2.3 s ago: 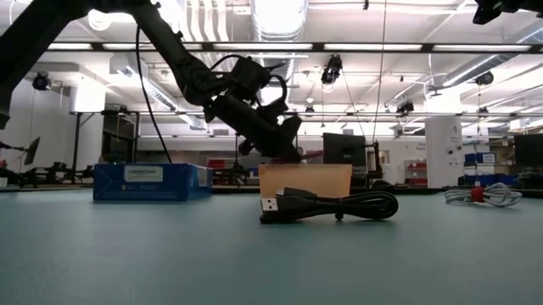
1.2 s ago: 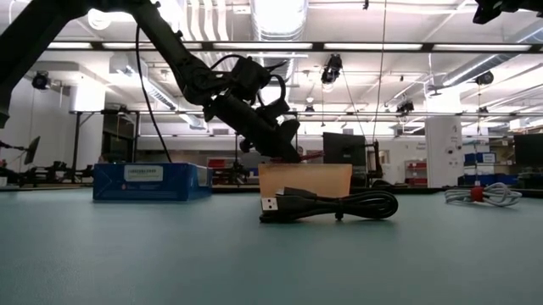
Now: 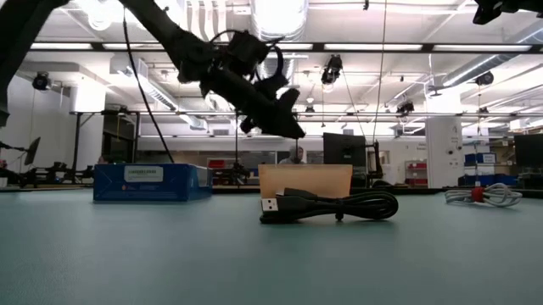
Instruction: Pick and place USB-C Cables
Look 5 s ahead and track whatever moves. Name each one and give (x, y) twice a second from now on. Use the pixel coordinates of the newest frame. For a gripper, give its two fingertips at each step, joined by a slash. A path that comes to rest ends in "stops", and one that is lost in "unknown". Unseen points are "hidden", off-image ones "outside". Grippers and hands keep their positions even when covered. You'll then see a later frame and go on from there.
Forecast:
black coiled USB cable: (328, 206) (328, 206) (328, 206) (328, 206) (327, 206) (327, 206) (327, 206) (328, 207) (330, 207) (319, 117) (277, 24)
robot's left gripper: (299, 136)/(303, 134) (324, 88)/(327, 84) (308, 95)/(313, 88) (329, 167)/(336, 165) (322, 193)/(329, 193) (319, 191)/(328, 192) (314, 208)/(326, 214) (318, 219)/(330, 227) (321, 221)/(325, 224) (313, 137)/(314, 139) (287, 0)/outside

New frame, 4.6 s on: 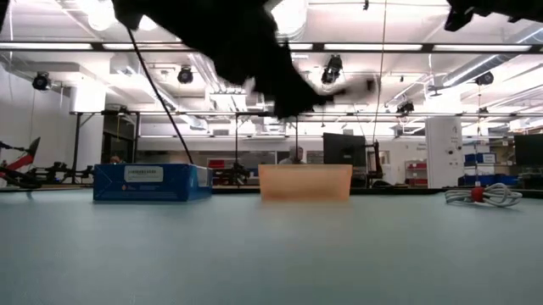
black coiled USB cable: (316, 95) (267, 7) (259, 3) (257, 3) (257, 3) (259, 5) (259, 5) (260, 11) (261, 17) (273, 48) (291, 100)
robot's left gripper: (319, 99)/(320, 100) (278, 2)/(279, 1) outside outside outside (268, 4)/(270, 2) (268, 6)/(270, 3) (268, 8)/(270, 5) (264, 26)/(269, 19) (241, 45)/(241, 39) (232, 49)/(237, 45)
robot's right gripper: outside (376, 0)/(375, 1) (342, 5)/(341, 6) outside outside outside outside outside outside (274, 9)/(274, 10) (279, 86)/(279, 86)

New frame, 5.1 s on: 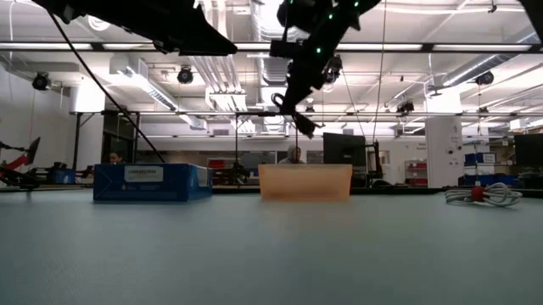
black coiled USB cable: (296, 114) (296, 134) (300, 145) (300, 150) (300, 158) (300, 159) (301, 165) (298, 167) (291, 180) stops
robot's right gripper: (281, 101)/(281, 101) (278, 124)/(278, 124) (284, 135)/(284, 135) (283, 140)/(283, 140) (282, 146)/(281, 146) (282, 149)/(282, 149) (281, 154)/(281, 153) (279, 152)/(279, 151) (274, 146)/(276, 145) (277, 95)/(278, 96) (266, 121)/(266, 121)

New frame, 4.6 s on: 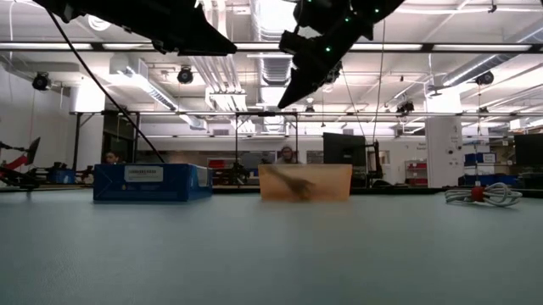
robot's right gripper: (279, 94)/(279, 95) (260, 121)/(260, 121) (255, 141)/(255, 141) (257, 144)/(257, 144) (266, 156)/(266, 156) (265, 155)/(265, 155) (262, 164)/(262, 164) (271, 121)/(271, 121) (321, 96)/(321, 96) (406, 153)/(406, 153) (439, 180)/(440, 180)

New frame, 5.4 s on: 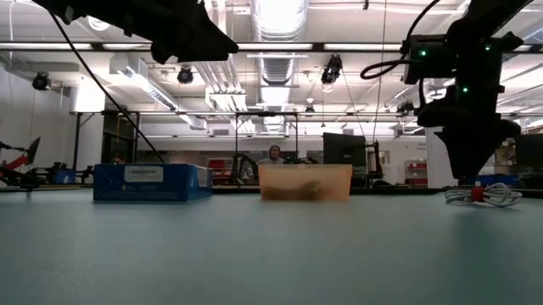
white coiled cable with red strap: (483, 195) (484, 196) (462, 185) (407, 162) (376, 105) (343, 44) (317, 29) (305, 36) (319, 32) (327, 25) (330, 23)
robot's left gripper: (228, 55)/(236, 48) (228, 55)/(236, 48) (228, 55)/(236, 48) (228, 55)/(236, 48) (228, 55)/(236, 48) (228, 54)/(236, 47) (228, 54)/(237, 47) (239, 30)/(245, 16) (272, 15)/outside (311, 29)/(321, 10) (334, 22)/(342, 8)
robot's right gripper: (445, 185)/(456, 187) (445, 210)/(458, 213) (430, 197)/(431, 197) (376, 159)/(377, 160) (357, 100)/(357, 102) (338, 23)/(338, 26) outside (298, 12)/(298, 14) (319, 16)/(319, 18) outside/(324, 0) outside

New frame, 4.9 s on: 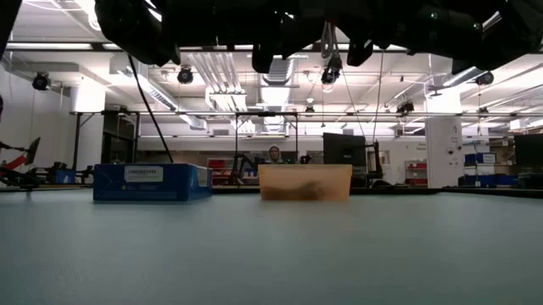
white coiled cable with red strap: (329, 24) (331, 30) (323, 52) (301, 80) (305, 95) (314, 123) (302, 155) (295, 164) (292, 171) (291, 174) (291, 176)
robot's left gripper: (333, 24)/(343, 6) (337, 22)/(339, 19) (328, 69)/(329, 68) (289, 98)/(290, 98) (300, 97)/(301, 97) (308, 128)/(309, 128) (294, 157)/(295, 157) (288, 168)/(289, 169) (288, 174)/(289, 176) stops
robot's right gripper: outside outside outside/(353, 19) (392, 23)/(387, 37) (403, 32)/(397, 44) (425, 30)/(417, 42) (430, 23)/(422, 35) stops

